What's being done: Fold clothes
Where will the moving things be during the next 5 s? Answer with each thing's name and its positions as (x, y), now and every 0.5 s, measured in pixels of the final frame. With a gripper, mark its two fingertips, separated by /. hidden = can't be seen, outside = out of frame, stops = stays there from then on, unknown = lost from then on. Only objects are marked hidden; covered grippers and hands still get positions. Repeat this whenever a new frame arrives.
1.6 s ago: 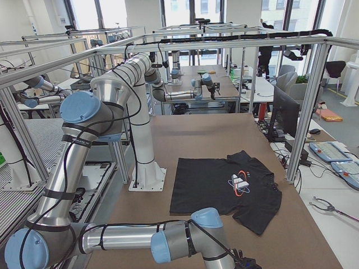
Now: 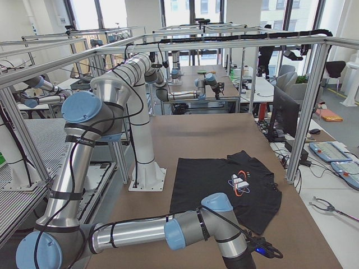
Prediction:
left gripper: (217, 99)/(219, 99) (223, 106)/(225, 106) (228, 112)/(231, 112) (234, 120)/(236, 120) (237, 137)/(239, 136) (239, 147)/(242, 147) (240, 150)/(242, 150) (240, 152)/(243, 152) (241, 152)/(243, 151) stops

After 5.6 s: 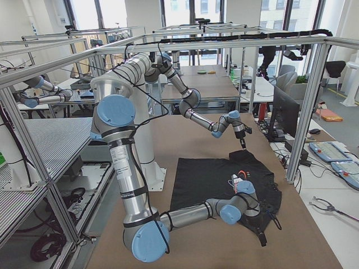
left gripper: (244, 149)/(245, 149) (242, 156)/(243, 156) (240, 163)/(242, 163) (240, 164)/(242, 163) (241, 164)/(242, 164) (241, 164)/(242, 164) (241, 164)/(242, 164) (241, 164)/(242, 163) (241, 163)/(243, 163) (241, 162)/(243, 161) (242, 160)/(245, 159)
right gripper: (263, 246)/(265, 242) (262, 246)/(265, 242) (262, 245)/(264, 241) (264, 243)/(266, 239) (265, 241)/(267, 237) (264, 238)/(265, 234) (260, 237)/(262, 235) (259, 234)/(261, 232) (260, 227)/(261, 226) (257, 213)/(259, 212) (251, 186)/(252, 184)

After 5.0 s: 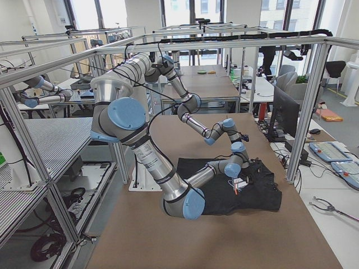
left gripper: (242, 160)/(245, 159) (242, 160)/(245, 159) (242, 160)/(245, 159) (241, 159)/(244, 158) (237, 158)/(240, 157) (217, 152)/(221, 152) (203, 152)/(206, 153) (190, 154)/(194, 155) (181, 155)/(185, 156) (179, 157)/(183, 157) (178, 158)/(181, 158)
right gripper: (250, 184)/(252, 183) (250, 184)/(251, 183) (248, 183)/(250, 182) (247, 182)/(249, 180) (241, 182)/(244, 180) (212, 188)/(214, 187) (195, 194)/(199, 193) (184, 201)/(188, 199) (177, 205)/(181, 203) stops

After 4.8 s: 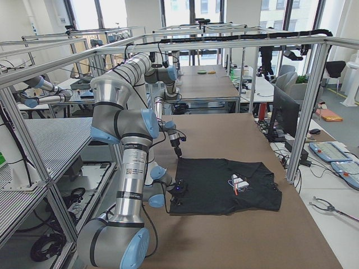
right gripper: (176, 206)/(180, 204) (176, 206)/(180, 204) (176, 206)/(180, 204) (176, 206)/(180, 204) (175, 208)/(179, 206) (173, 211)/(177, 209) (171, 215)/(175, 213) (166, 219)/(171, 217) (166, 218)/(170, 216) (167, 215)/(170, 215) (169, 213)/(171, 212)

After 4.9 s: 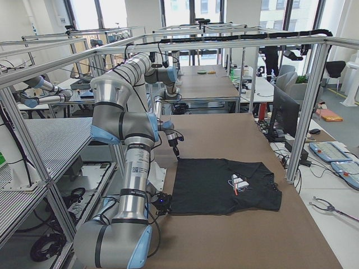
black printed t-shirt: (225, 187) (225, 186) (226, 186) (227, 185) (228, 183) (223, 180) (216, 178) (208, 180) (212, 180) (216, 180) (218, 181)
left gripper: (178, 159)/(179, 159) (181, 154)/(182, 154) (184, 150)/(185, 150) (187, 146)/(188, 146) (189, 138)/(191, 138) (184, 134)/(186, 134) (183, 134)/(184, 134) (188, 135)/(190, 135) (198, 131)/(200, 131) (208, 132)/(210, 132) (218, 137)/(220, 136)
right gripper: (168, 214)/(171, 213) (173, 209)/(175, 208) (177, 204)/(179, 203) (182, 199)/(183, 198) (184, 191)/(186, 191) (175, 186)/(177, 186) (169, 183)/(170, 183) (170, 181)/(172, 180) (181, 182)/(183, 181) (194, 185)/(196, 184) (207, 188)/(209, 187)

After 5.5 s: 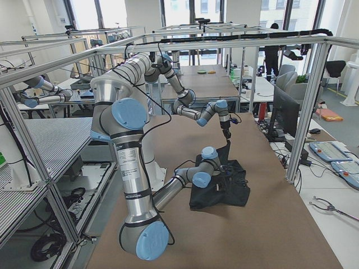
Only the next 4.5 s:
left gripper: (228, 141)/(229, 141) (230, 149)/(231, 148) (231, 152)/(232, 151) (231, 152)/(232, 152) (231, 152)/(232, 151) (231, 151)/(233, 151) (216, 152)/(218, 153) (201, 154)/(204, 155) (199, 155)/(202, 157) (199, 156)/(201, 157)
right gripper: (221, 192)/(223, 191) (225, 199)/(227, 198) (229, 205)/(231, 204) (233, 208)/(235, 207) (235, 206)/(237, 204) (236, 201)/(238, 199) (233, 200)/(236, 198) (230, 200)/(233, 197) stops

